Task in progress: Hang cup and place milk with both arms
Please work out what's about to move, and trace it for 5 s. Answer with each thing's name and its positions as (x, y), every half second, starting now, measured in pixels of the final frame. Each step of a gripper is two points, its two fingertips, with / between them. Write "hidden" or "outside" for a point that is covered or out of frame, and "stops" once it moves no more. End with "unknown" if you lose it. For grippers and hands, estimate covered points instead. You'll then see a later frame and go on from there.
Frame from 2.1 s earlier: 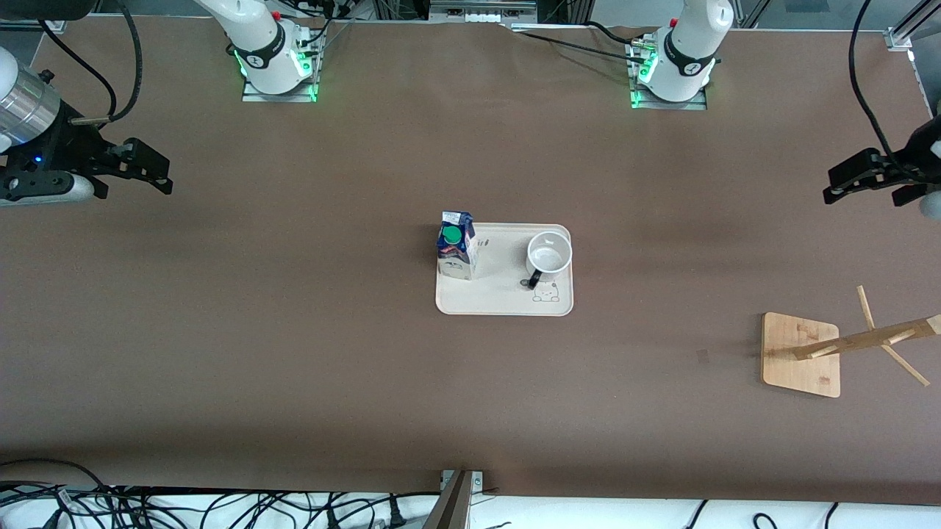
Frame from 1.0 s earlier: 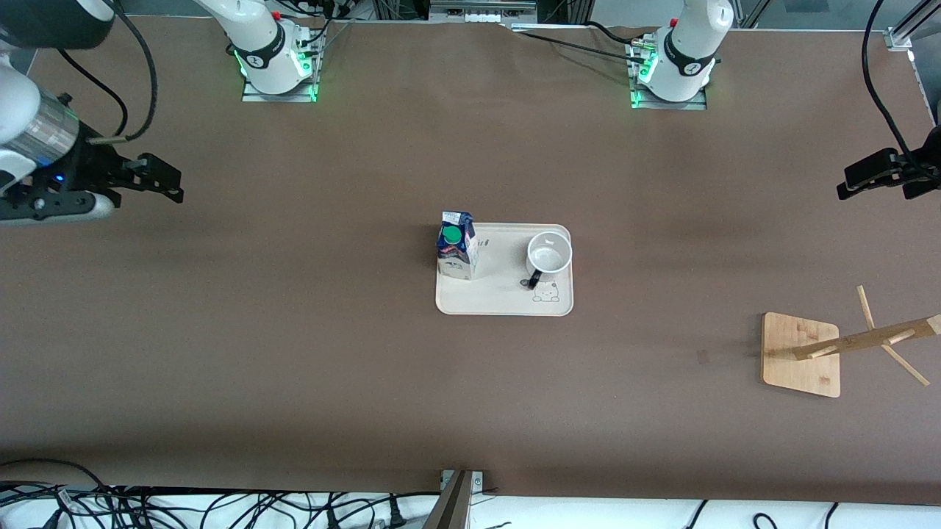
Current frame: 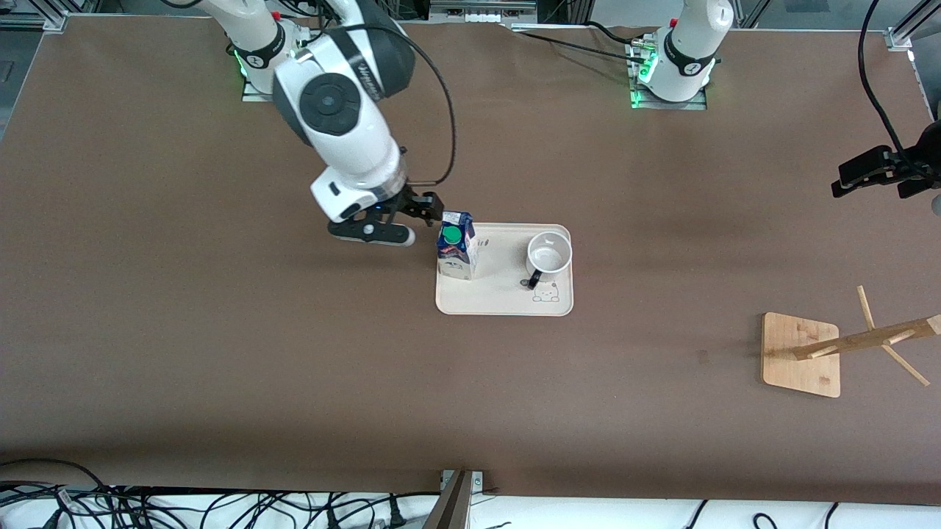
blue and white milk carton: (456, 245) (447, 244) (439, 242) (430, 241) (359, 254) (288, 266) (265, 275) (265, 277) (261, 272) stops
robot's left gripper: (836, 191)/(898, 192) (836, 191)/(898, 192) (820, 190)/(883, 194) (796, 199)/(856, 204) (707, 231)/(760, 242) (598, 224)/(642, 244) (518, 233)/(557, 252) (506, 224)/(542, 243) (510, 226)/(546, 244) (512, 233)/(547, 248) (515, 243)/(538, 252)
robot's right gripper: (382, 215)/(428, 221) (434, 223)/(476, 235) (449, 223)/(480, 233) (421, 217)/(444, 223) (294, 231)/(319, 232) (238, 250)/(261, 249) (237, 259)/(268, 257) (225, 263)/(268, 260) (207, 256)/(251, 253) (116, 212)/(172, 207) (102, 201)/(158, 197)

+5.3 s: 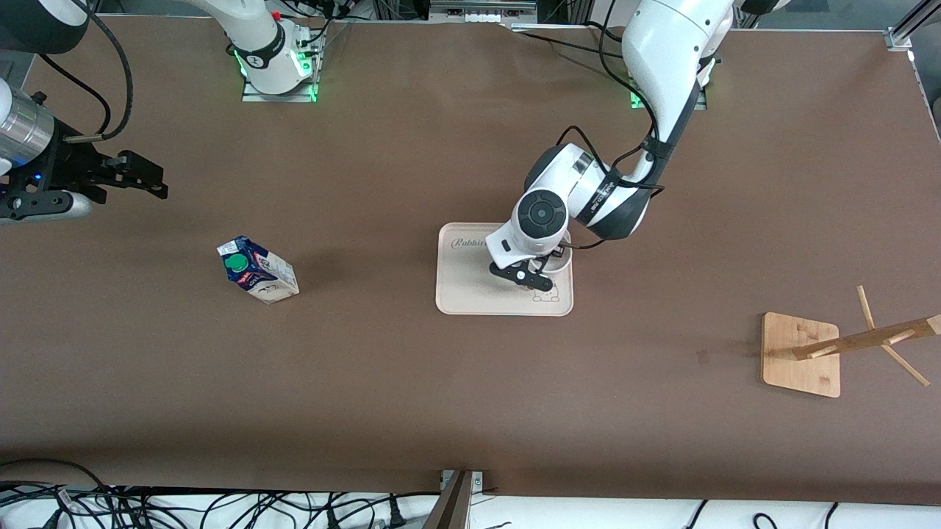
white smiley mug with black handle: (548, 256) (552, 254) (602, 253) (755, 282) (815, 303) (843, 315) (857, 313) (863, 312) (871, 332) (873, 354) (863, 338)
robot's left gripper: (527, 246)/(535, 249) (533, 244)/(536, 245) (571, 237)/(575, 238) (752, 257)/(756, 257) (803, 294)/(807, 294) (831, 308)/(834, 307) (854, 305)/(857, 304) (854, 305)/(857, 304) (873, 303)/(876, 303) (860, 290)/(882, 291) (842, 236)/(892, 240)

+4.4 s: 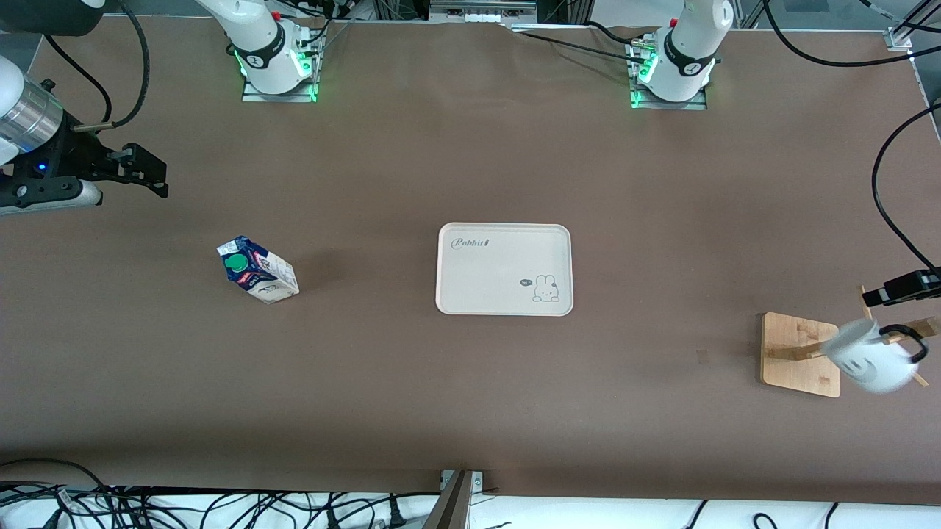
white smiley mug with black handle: (875, 357) (864, 340) stops
robot's left gripper: (867, 299)/(883, 299) (845, 241)/(891, 244) (840, 206)/(903, 211) (847, 198)/(911, 203) (858, 220)/(922, 224) (848, 208)/(912, 211) (820, 193)/(885, 198) (816, 192)/(881, 198) (815, 186)/(879, 191) stops

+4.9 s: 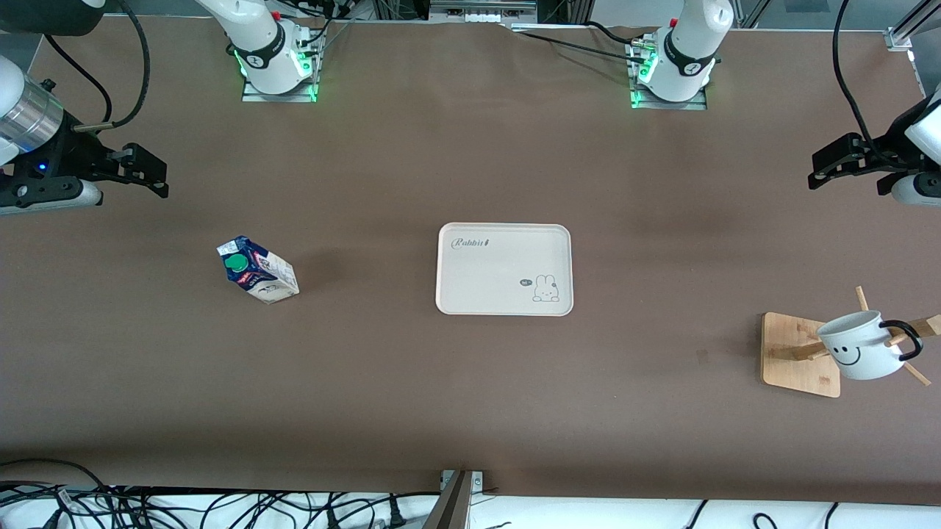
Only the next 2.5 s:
robot's left gripper: (813, 184)/(877, 189) (812, 184)/(877, 189) (811, 183)/(876, 190) (858, 189)/(922, 190) (855, 195)/(919, 197) (850, 194)/(915, 198)

